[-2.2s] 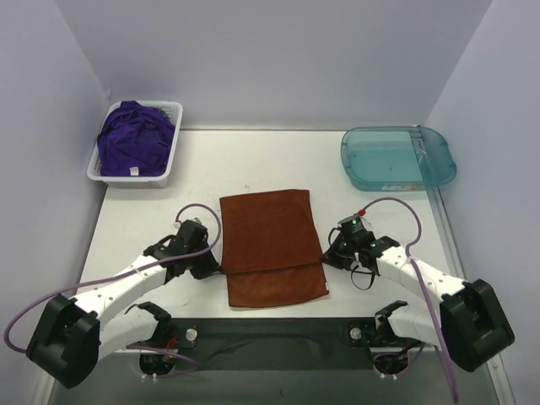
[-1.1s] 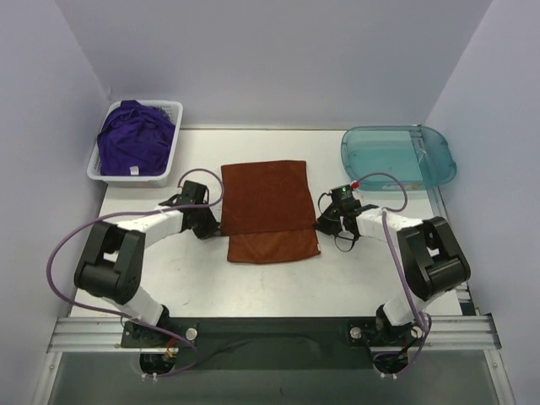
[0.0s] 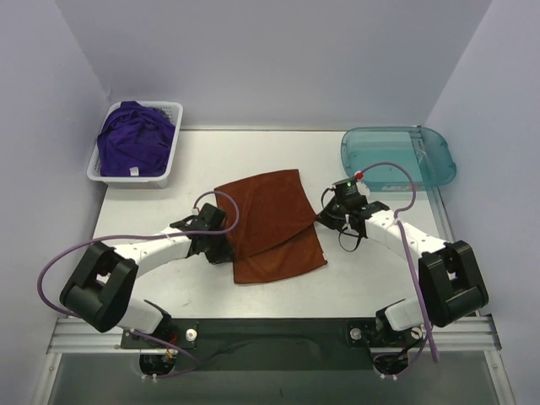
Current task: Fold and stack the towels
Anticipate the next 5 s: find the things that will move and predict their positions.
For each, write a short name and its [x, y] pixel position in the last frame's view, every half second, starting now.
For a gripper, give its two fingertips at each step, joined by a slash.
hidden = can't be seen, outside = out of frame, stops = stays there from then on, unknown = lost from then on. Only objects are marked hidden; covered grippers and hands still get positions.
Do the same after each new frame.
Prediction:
rust brown towel: [270, 226] [267, 229] [267, 229] [268, 235] [268, 241] [267, 241] [271, 248] [273, 252] stops
robot's left gripper: [233, 259]/[234, 259] [222, 261]/[223, 260] [226, 220]/[227, 219] [219, 263]/[220, 262] [223, 288]/[224, 287] [226, 258]/[226, 258] [221, 291]/[222, 291] [219, 305]/[224, 303] [211, 277]/[235, 271] [204, 220]/[228, 217] [208, 215]/[225, 215]
robot's right gripper: [316, 219]/[316, 219] [315, 222]/[315, 222] [315, 200]/[315, 200] [324, 236]/[324, 236] [324, 264]/[324, 264] [323, 237]/[323, 237] [330, 275]/[330, 275] [329, 287]/[330, 287] [322, 263]/[340, 267] [311, 206]/[319, 205] [303, 197]/[313, 196]

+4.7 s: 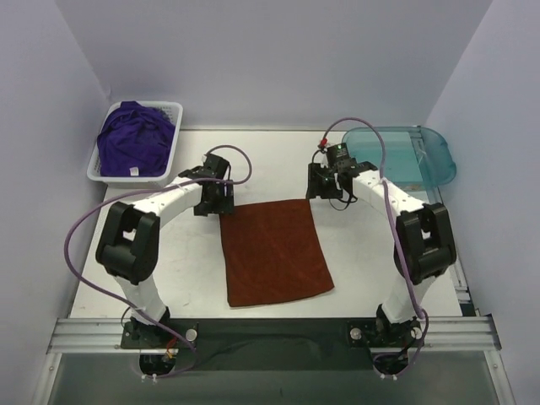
robot's left gripper: [207, 215]/[229, 213] [209, 214]/[224, 214] [213, 214]/[224, 214] [214, 213]/[223, 214] [214, 212]/[225, 212] [213, 206]/[228, 206] [216, 204]/[228, 204] [217, 202]/[227, 203] [218, 204]/[226, 205] [220, 205]/[221, 205] [215, 194]/[216, 194]
robot's right gripper: [308, 196]/[319, 195] [301, 200]/[311, 200] [299, 199]/[306, 198] [300, 201]/[302, 200] [300, 201]/[300, 201] [300, 201]/[300, 201] [300, 201]/[300, 201] [300, 201]/[300, 201] [300, 202]/[300, 202] [300, 202]/[300, 202] [307, 186]/[307, 186]

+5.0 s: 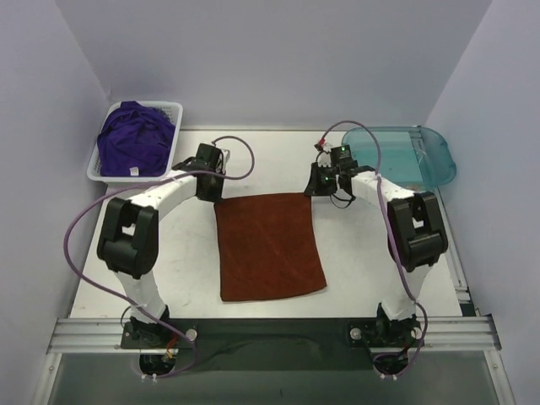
rust brown towel: [269, 247] [268, 209] [268, 209] [278, 233] [276, 233] [273, 227] [273, 234] [273, 242] [273, 249] [273, 241] [273, 236]
robot's left gripper: [216, 200]/[217, 200] [213, 159]/[213, 160] [205, 154]/[206, 155] [216, 181]/[217, 181] [227, 190]/[228, 190] [224, 181]/[225, 181] [221, 206]/[222, 206] [220, 236]/[221, 236] [221, 258]/[222, 258] [222, 245]/[223, 245] [225, 191]/[226, 191]
robot's right gripper: [306, 192]/[306, 192] [316, 155]/[316, 155] [333, 161]/[333, 161] [335, 181]/[335, 181] [317, 193]/[317, 193] [318, 178]/[318, 178] [321, 201]/[321, 201] [324, 233]/[324, 233] [323, 257]/[323, 257] [322, 246]/[322, 246] [322, 194]/[322, 194]

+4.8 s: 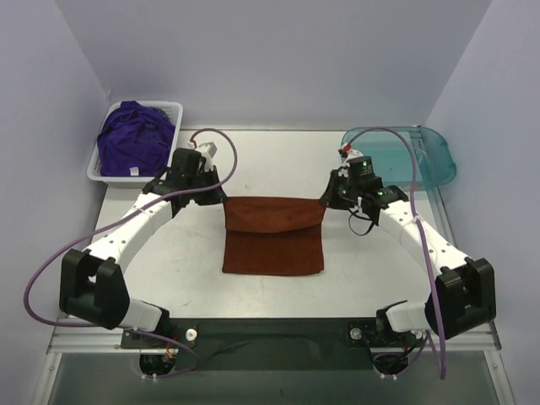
rust brown towel: [273, 235] [273, 238] [273, 243] [273, 247] [274, 250] [275, 250] [276, 250] [275, 251] [272, 252] [271, 249] [272, 238]
robot's left gripper: [225, 198]/[226, 198] [224, 189]/[225, 188] [221, 215]/[222, 214] [220, 250]/[221, 250] [221, 257]/[222, 257] [211, 259]/[230, 255] [235, 244]/[252, 244] [232, 277]/[242, 276] [227, 251]/[250, 248] [235, 232]/[250, 226] [228, 218]/[243, 209]
robot's right gripper: [321, 200]/[321, 200] [322, 192]/[322, 192] [324, 216]/[324, 216] [324, 247]/[325, 247] [324, 253]/[324, 253] [319, 254]/[328, 255] [311, 241]/[318, 241] [317, 273]/[321, 274] [301, 236]/[317, 240] [287, 224]/[303, 229] [289, 202]/[304, 208]

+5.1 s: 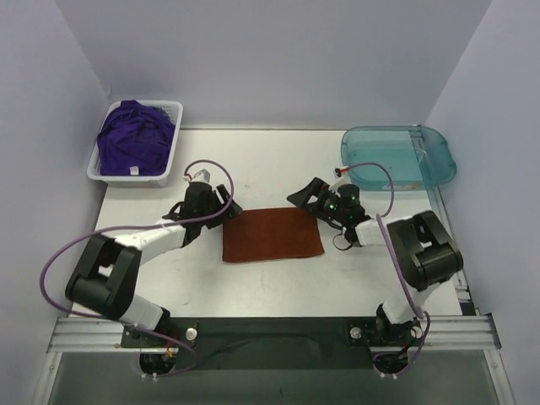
rust brown towel: [272, 235] [271, 236] [267, 239] [267, 239] [267, 239] [267, 239] [264, 237] [253, 236] stops
robot's left gripper: [226, 218]/[242, 209] [224, 262]/[233, 258] [206, 257]/[224, 250] [269, 227]/[295, 237] [304, 245]/[321, 261] [307, 252]/[317, 261] [307, 252]/[307, 252] [294, 252]/[294, 252] [294, 249]/[294, 249] [296, 246]/[296, 246] [298, 244]/[299, 244]
robot's right gripper: [290, 202]/[304, 207] [296, 245]/[307, 248] [306, 235]/[324, 238] [346, 236]/[374, 243] [356, 244]/[384, 253] [354, 247]/[382, 256] [345, 246]/[371, 255] [324, 238]/[343, 252] [297, 232]/[311, 245] [282, 231]/[291, 242] [285, 242]/[285, 242]

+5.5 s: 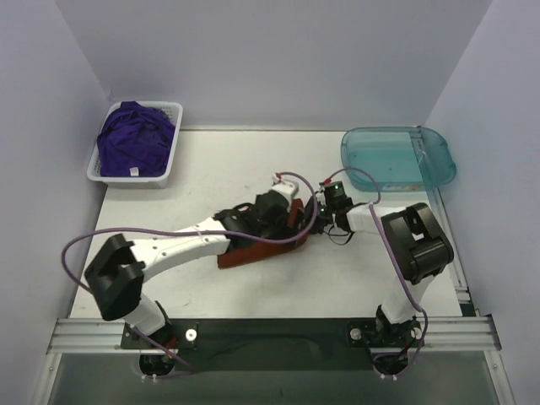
rust brown towel: [262, 235] [301, 189] [337, 158] [359, 153] [369, 154] [380, 159] [385, 163] stops
robot's left gripper: [272, 224]/[299, 233] [184, 216]/[212, 212] [185, 221]/[213, 218] [185, 226]/[213, 223] [186, 230]/[213, 227] stops
robot's right gripper: [292, 229]/[292, 229] [321, 169]/[322, 169] [362, 139]/[362, 139] [388, 147]/[389, 147] [399, 152]/[400, 152] [411, 149]/[411, 149] [412, 157]/[419, 156] [415, 154]/[426, 154] [373, 155]/[375, 155] [357, 164]/[358, 164] [349, 159]/[350, 160]

